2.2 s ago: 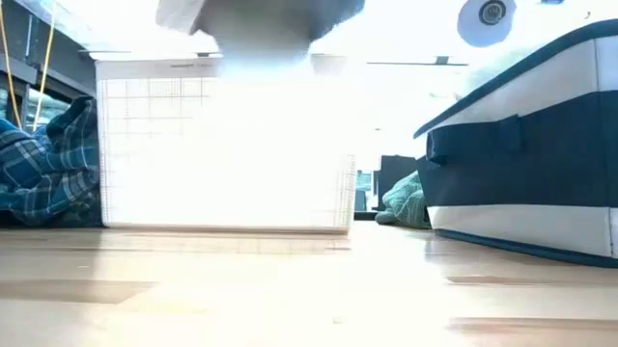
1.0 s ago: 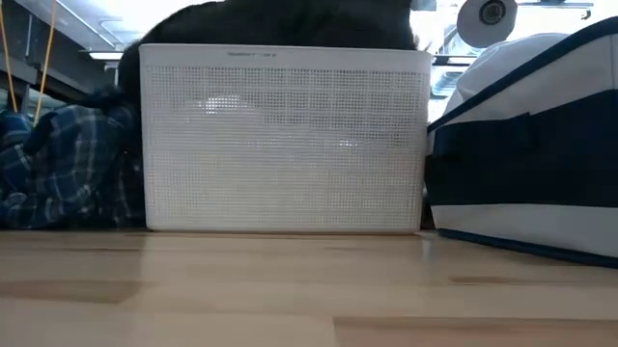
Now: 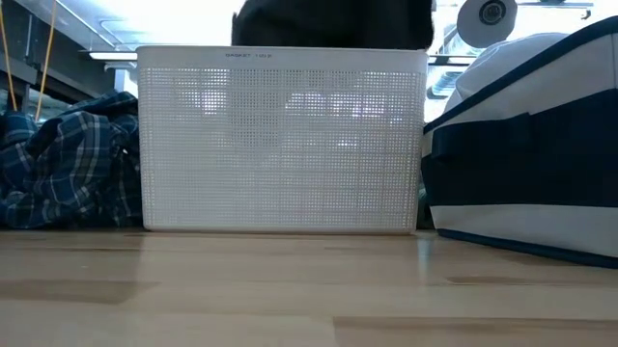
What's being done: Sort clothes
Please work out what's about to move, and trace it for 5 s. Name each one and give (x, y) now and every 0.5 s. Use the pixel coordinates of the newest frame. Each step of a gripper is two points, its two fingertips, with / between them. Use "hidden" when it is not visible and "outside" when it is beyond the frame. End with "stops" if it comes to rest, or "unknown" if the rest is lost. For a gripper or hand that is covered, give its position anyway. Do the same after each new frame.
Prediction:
black garment: (323, 53) (278, 147) (275, 152) stops
blue plaid shirt: (77, 168) (77, 168) (77, 168) (77, 168) (76, 170) (69, 182) (74, 181) (105, 171) (165, 111) (208, 53) hidden
left gripper: outside (270, 79)/(278, 71) (263, 35)/(270, 12) (160, 78)/(178, 65) (110, 140)/(138, 140) (108, 180)/(129, 180) (117, 176)/(125, 176) (132, 130)/(140, 128) (166, 66)/(174, 62) outside outside

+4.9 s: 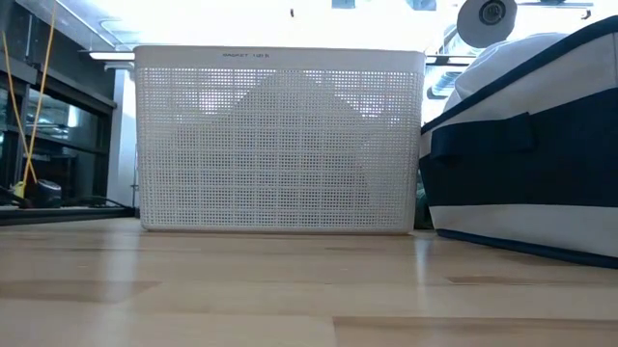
white mesh basket: (279, 139) (279, 139) (279, 139) (279, 139) (279, 139) (279, 139) (271, 138) (245, 135) (240, 135) (235, 135) (235, 135)
blue plaid shirt: hidden hidden (291, 32) (305, 47) (283, 56) (261, 75) (236, 126) (211, 128) (206, 129) (201, 130) (201, 130)
green garment: (417, 200) (417, 200) (417, 200) (417, 200) (417, 200) (417, 200) (417, 200) (416, 201) (413, 202) (409, 202) (406, 206)
left gripper: outside outside outside outside outside (262, 47)/(277, 40) (239, 99)/(257, 93) (209, 92)/(234, 85) (194, 92)/(221, 87) (179, 92)/(208, 89) (179, 92)/(208, 89)
right gripper: outside outside outside outside outside outside outside (442, 28)/(454, 21) (420, 77)/(438, 75) (398, 125)/(421, 130) (384, 198)/(406, 200)

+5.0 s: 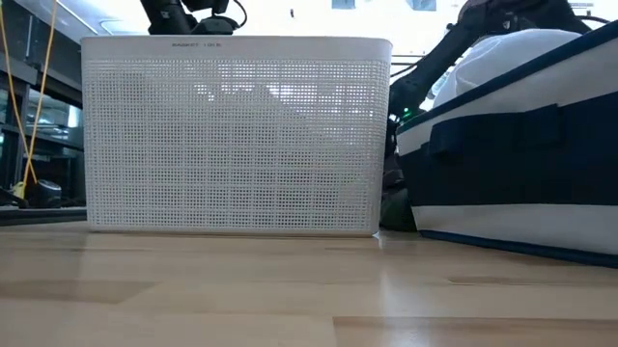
white mesh basket: (235, 135) (223, 131) (217, 127) stops
blue plaid shirt: (201, 130) (193, 128) (188, 126) (187, 125) hidden hidden hidden hidden hidden hidden hidden
green garment: (406, 206) (404, 198) (407, 130) (297, 14) (304, 63) (307, 66) hidden hidden hidden hidden hidden
left gripper: (179, 92)/(208, 89) (179, 86)/(208, 83) (179, 52)/(225, 33) (167, 9)/(188, 0) (168, 4)/(188, 0) (169, 3)/(188, 0) (170, 4)/(189, 0) (171, 6)/(190, 0) (172, 8)/(191, 0) outside outside
right gripper: (384, 198)/(406, 200) (388, 178)/(399, 180) (404, 83)/(413, 83) outside (333, 24)/(348, 24) (333, 34)/(352, 34) (358, 26)/(374, 24) (382, 19)/(396, 15) (407, 12)/(417, 6) outside outside

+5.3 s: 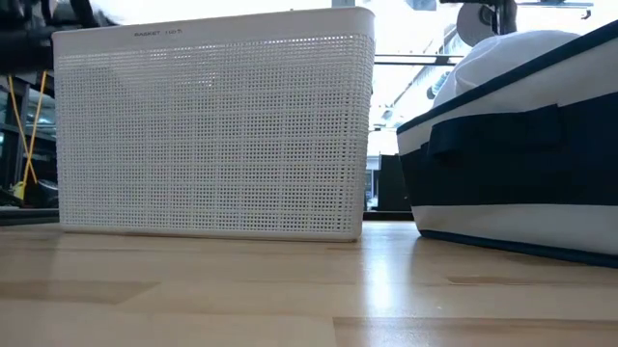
white mesh basket: (216, 126) (233, 125) (246, 124) stops

